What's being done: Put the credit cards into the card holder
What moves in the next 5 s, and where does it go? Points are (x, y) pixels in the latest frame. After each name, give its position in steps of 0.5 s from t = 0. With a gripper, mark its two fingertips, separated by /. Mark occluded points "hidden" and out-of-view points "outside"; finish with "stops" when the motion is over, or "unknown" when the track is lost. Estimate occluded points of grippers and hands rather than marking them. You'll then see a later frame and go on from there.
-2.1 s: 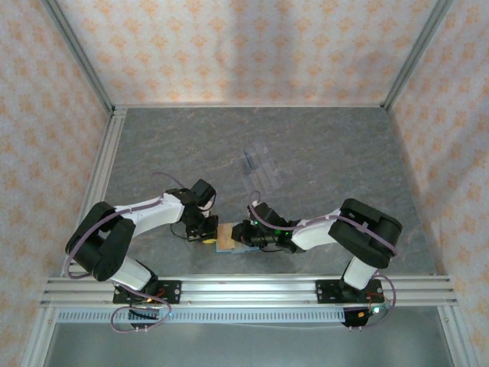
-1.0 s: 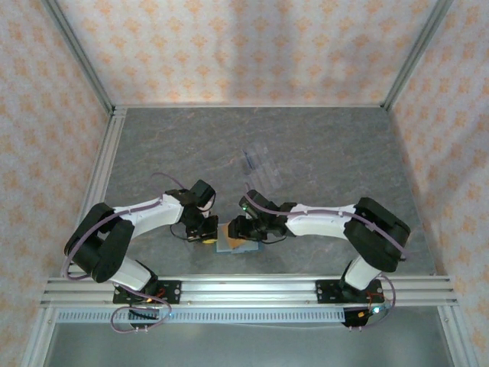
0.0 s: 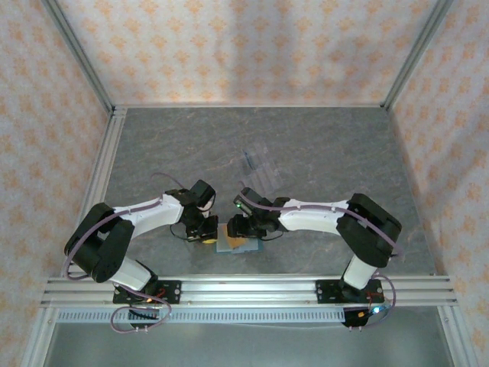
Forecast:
orange credit card: (235, 236) (230, 236) stops
robot's right gripper: (231, 233)/(243, 233) (227, 232)/(238, 233) (222, 237)/(233, 237) (223, 235)/(238, 234) (238, 221)/(249, 220) (245, 228)/(255, 226) (246, 229)/(248, 229) (243, 224)/(243, 224) (243, 228)/(250, 226) (245, 230)/(248, 229) (244, 228)/(245, 228)

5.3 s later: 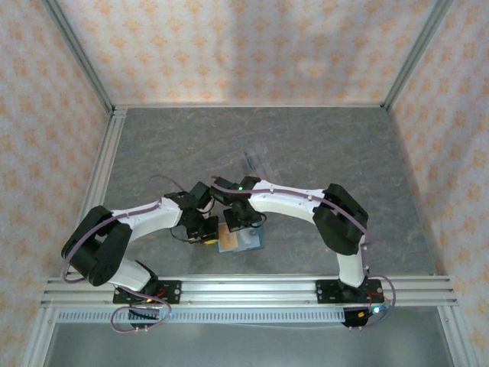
robot's left gripper: (216, 240)/(216, 240) (217, 240)/(217, 240) (216, 240)/(216, 240) (206, 235)/(206, 235) (199, 238)/(202, 237) (194, 239)/(201, 236) (190, 236)/(202, 231) (193, 229)/(208, 222) (195, 227)/(211, 220) stops
robot's right gripper: (241, 226)/(241, 226) (230, 227)/(232, 227) (222, 228)/(228, 229) (216, 224)/(225, 226) (210, 223)/(220, 225) (197, 217)/(208, 218) (199, 203)/(211, 204) (235, 147)/(245, 147) (240, 160)/(249, 157) (243, 159)/(249, 157) (246, 161)/(246, 161)

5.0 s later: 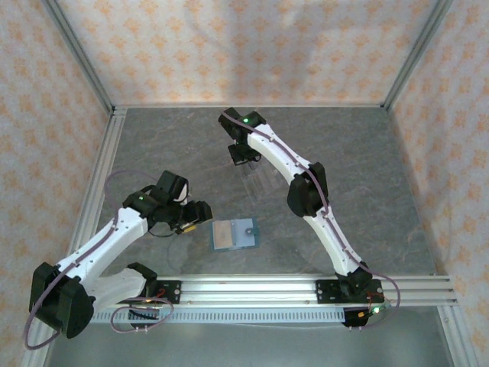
blue credit card: (249, 161) hidden (255, 186) (245, 200) (238, 216) (236, 223) (235, 228) (235, 231) (233, 234) (233, 236) (229, 234)
robot's left gripper: (195, 224)/(210, 217) (195, 230)/(211, 222) (206, 228)/(220, 224) (209, 232)/(220, 230) stops
robot's right gripper: (246, 161)/(246, 161) (248, 148)/(248, 148) (259, 172)/(260, 172) (250, 203)/(250, 203) (242, 217)/(242, 217) (238, 223)/(238, 223) (239, 229)/(239, 229) (240, 234)/(240, 234) (239, 237)/(239, 237) (240, 240)/(240, 240) (236, 237)/(236, 237)

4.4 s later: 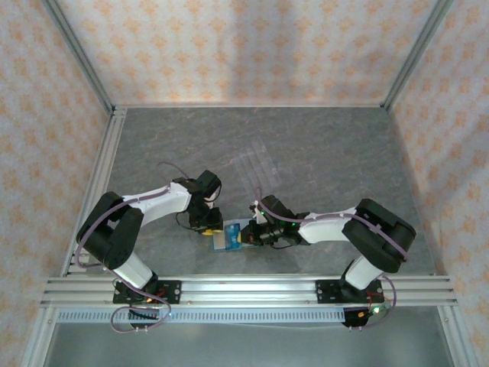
orange credit card: (222, 235) (222, 235) (220, 235) (219, 236) (219, 236) (219, 236) (221, 236) (224, 236) (228, 236) (242, 235) hidden
blue credit card: (234, 236) (230, 234) (225, 234) (223, 235) (222, 236) (220, 236) (222, 236) (227, 235) (231, 235) (245, 234) (249, 232)
teal card holder: (235, 235) (235, 235) (232, 235) (232, 235) (232, 235) (232, 235) (233, 235) (237, 234) (241, 234) (250, 234) (249, 233)
robot's left gripper: (213, 232)/(219, 231) (213, 232)/(219, 231) (212, 232)/(218, 230) (211, 227)/(213, 227) (208, 237)/(208, 237) (208, 237)/(208, 237) (209, 237)/(209, 237) (212, 237)/(212, 237) (218, 236)/(218, 236) (228, 236)/(228, 236) (234, 231)/(234, 231)
robot's right gripper: (240, 239)/(240, 240) (237, 237)/(237, 237) (232, 238)/(233, 238) (231, 239)/(232, 239) (231, 238)/(231, 238) (227, 239)/(227, 239) (227, 231)/(241, 231) (246, 224)/(268, 221) (254, 228)/(271, 225) (264, 226)/(265, 226) (242, 222)/(242, 222)

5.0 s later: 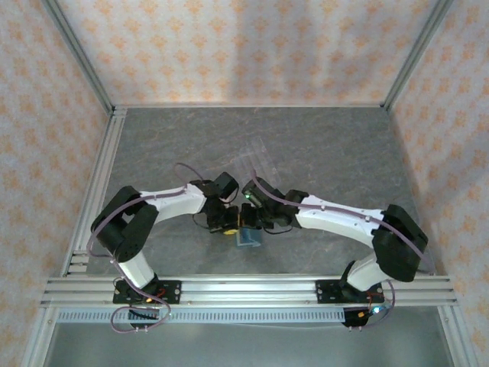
teal card holder: (249, 233) (248, 232) (246, 231) (246, 231) (246, 232) (249, 230) (255, 226) (289, 224) (270, 237) stops
robot's left gripper: (235, 231)/(235, 231) (206, 238)/(209, 237) (202, 229)/(207, 227) (221, 220)/(227, 218) (240, 227)/(242, 227) (238, 230)/(240, 230) (235, 229)/(237, 229) (216, 224)/(223, 223) (205, 225)/(213, 223) (232, 224)/(245, 223) (252, 235)/(264, 236)
robot's right gripper: (242, 222)/(243, 222) (230, 230)/(230, 230) (215, 220)/(230, 222) (247, 212)/(261, 216) (255, 228)/(269, 232) (248, 228)/(260, 233) (247, 229)/(247, 229) (295, 219)/(296, 219) (258, 233)/(274, 228) (279, 217)/(293, 219) (284, 226)/(292, 228)

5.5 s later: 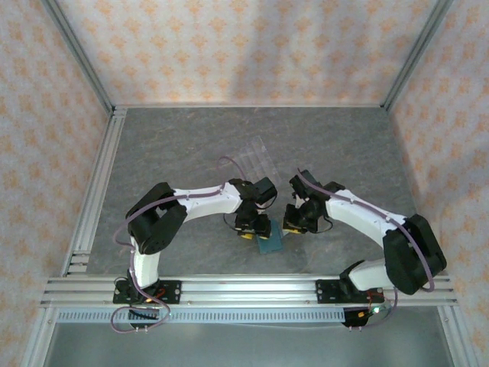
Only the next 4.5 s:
robot's left gripper: (252, 236)/(265, 237) (253, 236)/(265, 237) (253, 236)/(265, 237) (254, 236)/(265, 237) (254, 237)/(266, 238) (253, 230)/(264, 229) (254, 230)/(264, 229) (254, 230)/(264, 229) (254, 231)/(264, 230) (247, 229)/(255, 227)
robot's right gripper: (286, 228)/(290, 229) (284, 227)/(288, 228) (285, 228)/(287, 228) (279, 226)/(279, 226) (274, 227)/(274, 227) (273, 230)/(273, 230) stops

